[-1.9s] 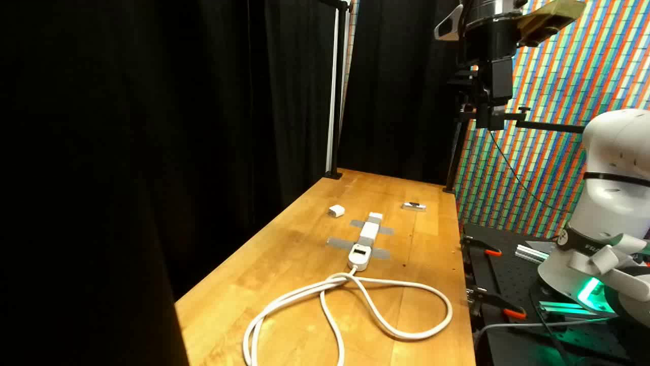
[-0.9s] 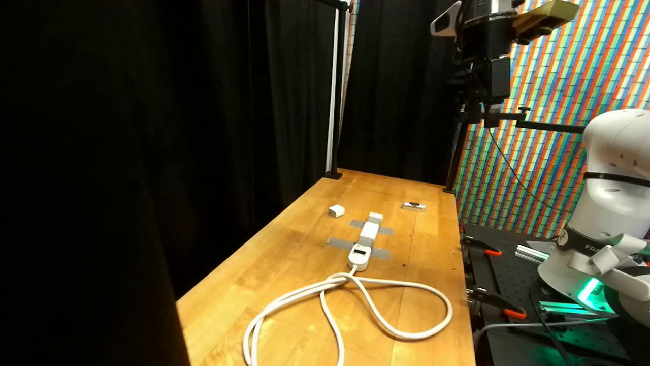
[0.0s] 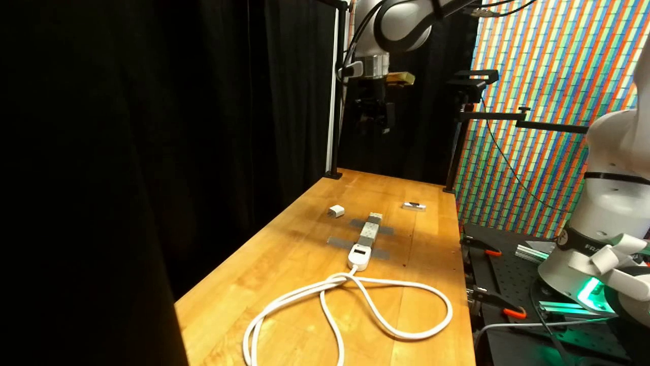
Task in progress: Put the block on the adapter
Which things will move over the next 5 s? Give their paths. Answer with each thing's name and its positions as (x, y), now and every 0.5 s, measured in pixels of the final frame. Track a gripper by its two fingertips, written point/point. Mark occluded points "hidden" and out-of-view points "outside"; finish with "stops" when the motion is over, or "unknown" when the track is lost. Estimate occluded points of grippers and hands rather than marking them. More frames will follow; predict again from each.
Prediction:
gripper: (363, 136)/(382, 141) (334, 166)/(356, 170) (330, 188)/(353, 188) (335, 190)/(353, 192) (340, 192)/(354, 195) (339, 194)/(354, 198) (331, 199)/(347, 205) (333, 203)/(348, 210) (336, 210)/(349, 217) (336, 211)/(344, 215) (341, 211)/(350, 214)

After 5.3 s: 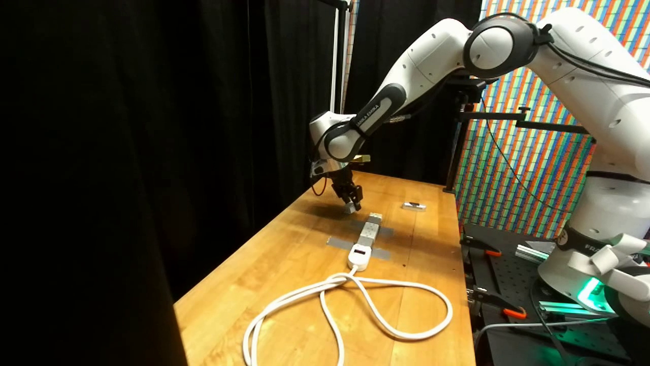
white charger block: (352, 207) (359, 195) (369, 196) (376, 203) (377, 207) (375, 206) (373, 207) (372, 207) (371, 208) (369, 203) (367, 197)
gripper: (350, 207)/(359, 209) (359, 192)/(367, 196) (370, 191)/(377, 196) (377, 198)/(385, 202) (377, 203)/(385, 207) (375, 202)/(384, 205) (370, 201)/(380, 204) (367, 202)/(377, 204) (366, 206)/(377, 208) (365, 200)/(375, 202) (364, 193)/(375, 192)

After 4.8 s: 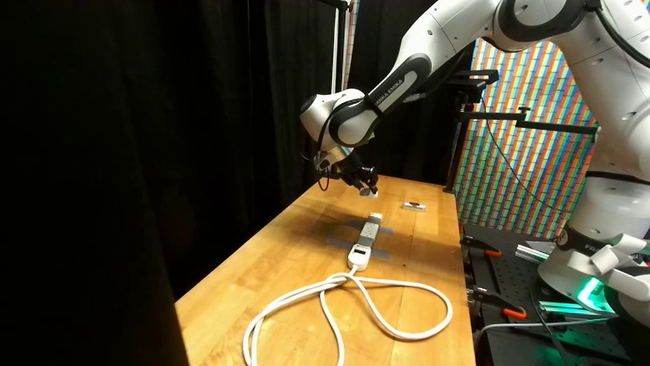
white charger block: (369, 192) (364, 204) (363, 210) (364, 209) (363, 209) (362, 209) (360, 215) (361, 217) (366, 214) (369, 219) (368, 220)
gripper: (364, 191)/(375, 191) (360, 203)/(372, 202) (355, 211)/(369, 211) (363, 208)/(377, 210) (366, 210)/(380, 211) (359, 206)/(373, 207) (355, 217)/(368, 219) (356, 218)/(369, 220) (362, 214)/(375, 216) (365, 220)/(379, 222) (365, 223)/(379, 225)

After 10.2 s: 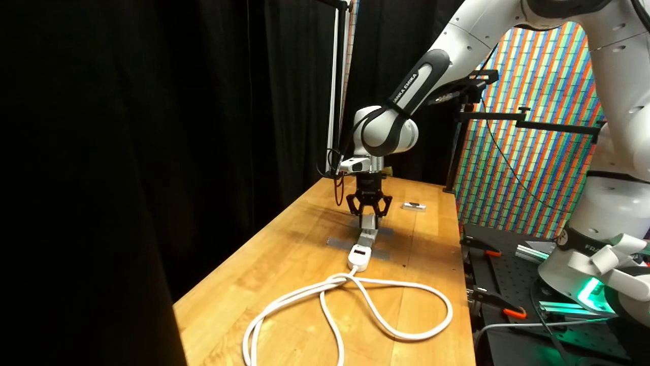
gripper: (362, 227)/(377, 228) (361, 230)/(376, 231) (362, 230)/(376, 231) (356, 228)/(383, 231) (359, 205)/(385, 209) (371, 215)/(381, 215) (365, 219)/(366, 219) (363, 218)/(364, 218) (366, 218)/(368, 219) stops

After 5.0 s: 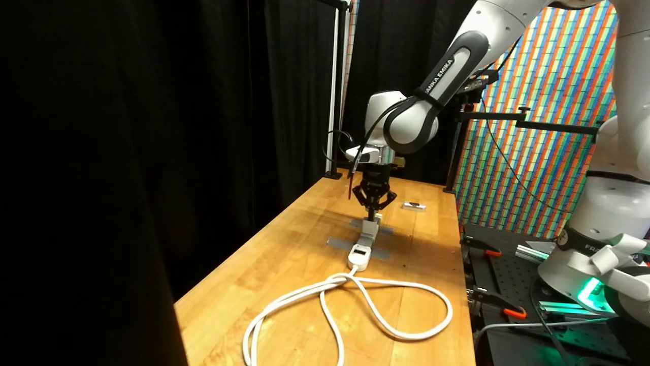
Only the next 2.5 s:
gripper: (370, 220)/(372, 220) (370, 220)/(372, 220) (370, 220)/(372, 221) (370, 221)/(372, 222) (371, 221)/(374, 222) (374, 219)/(395, 220)

